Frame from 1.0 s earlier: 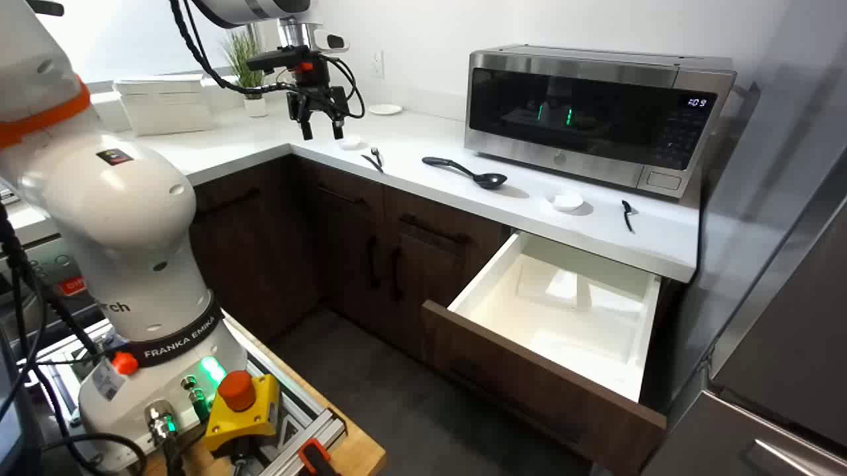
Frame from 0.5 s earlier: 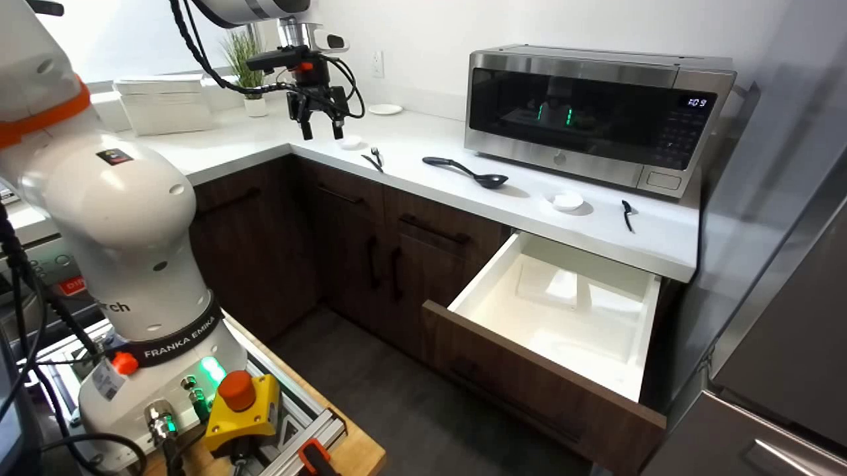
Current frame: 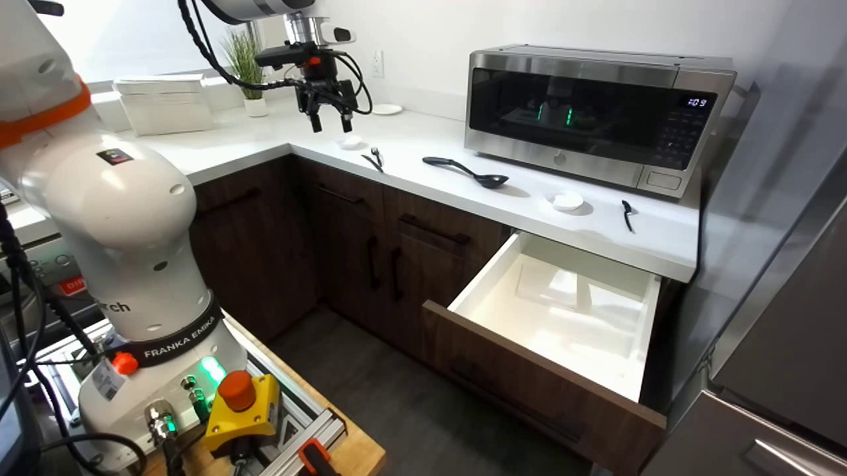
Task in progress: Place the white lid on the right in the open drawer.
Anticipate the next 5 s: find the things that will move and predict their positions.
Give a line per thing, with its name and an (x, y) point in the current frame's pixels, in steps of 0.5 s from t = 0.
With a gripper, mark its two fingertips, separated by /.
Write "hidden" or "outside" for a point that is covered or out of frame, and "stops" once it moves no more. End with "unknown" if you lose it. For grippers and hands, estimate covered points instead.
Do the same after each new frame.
gripper: (349, 132)/(320, 133) (419, 108)/(391, 114) (478, 131)/(451, 134) (493, 136)/(466, 137) (514, 148)/(483, 146) (539, 164)/(505, 159) (561, 160)/(524, 161) (560, 184)/(524, 185) (559, 188)/(524, 188) (552, 191)/(519, 186) (552, 194)/(522, 186)

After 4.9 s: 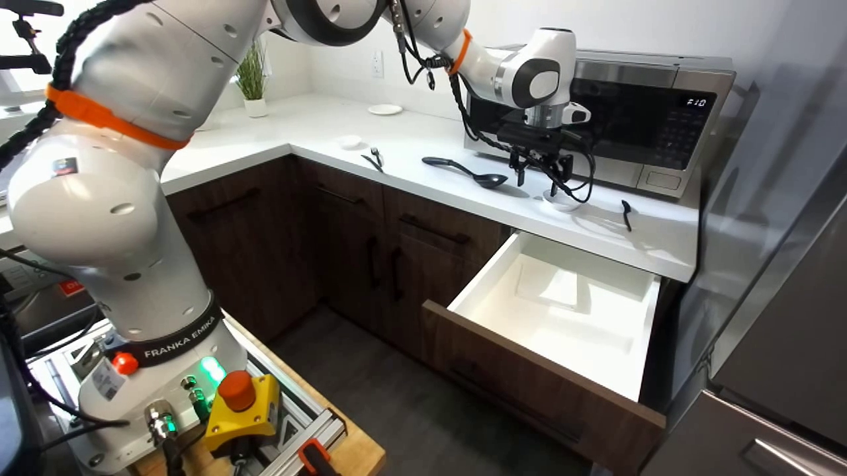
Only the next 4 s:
small white round lid: (561, 200) (560, 198) (559, 197) (564, 200) (565, 201) (566, 200) (579, 200) (612, 232) (618, 283)
gripper: (552, 195)/(522, 186) (545, 195)/(527, 190) (547, 196)/(534, 192) (559, 187)/(534, 180) (557, 194)/(537, 188) (552, 199)/(543, 196) (558, 190)/(557, 190) (611, 220)/(610, 220) (578, 284)/(576, 283)

